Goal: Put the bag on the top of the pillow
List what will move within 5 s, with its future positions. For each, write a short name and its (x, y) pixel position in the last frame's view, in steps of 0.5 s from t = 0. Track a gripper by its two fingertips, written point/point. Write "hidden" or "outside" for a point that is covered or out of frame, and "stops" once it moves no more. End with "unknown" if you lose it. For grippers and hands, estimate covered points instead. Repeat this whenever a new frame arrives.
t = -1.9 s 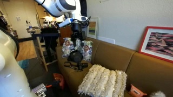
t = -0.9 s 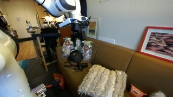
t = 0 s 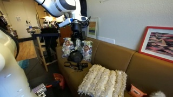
gripper: (83, 46)/(76, 46) (83, 46)/(76, 46) (83, 46)/(76, 46) (83, 46)/(76, 46) (83, 46)/(76, 46) (83, 46)/(76, 47) (90, 52)/(83, 52) (108, 70)/(100, 68) (117, 90)/(108, 84) (115, 95)/(108, 88) (118, 89)/(111, 83)

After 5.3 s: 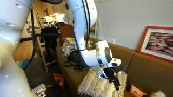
gripper: (118, 89)/(111, 83) (120, 86)/(114, 81) (145, 92)/(139, 85) outside outside outside outside outside outside outside outside

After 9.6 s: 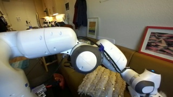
round woven bag with lid and strap: hidden hidden hidden hidden (147, 91) (138, 85) (129, 77) (119, 72) (112, 71) (108, 74) (109, 79)
gripper: outside outside outside outside (154, 95)/(153, 94) (142, 81)/(141, 80) (133, 74)/(132, 73) (122, 66)/(121, 66) (113, 66)/(112, 66) (110, 66)/(109, 66) (112, 64)/(107, 65)

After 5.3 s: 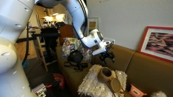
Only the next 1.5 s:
gripper: (113, 62)/(106, 64) (114, 58)/(108, 59) (115, 56)/(109, 55) (115, 56)/(109, 55)

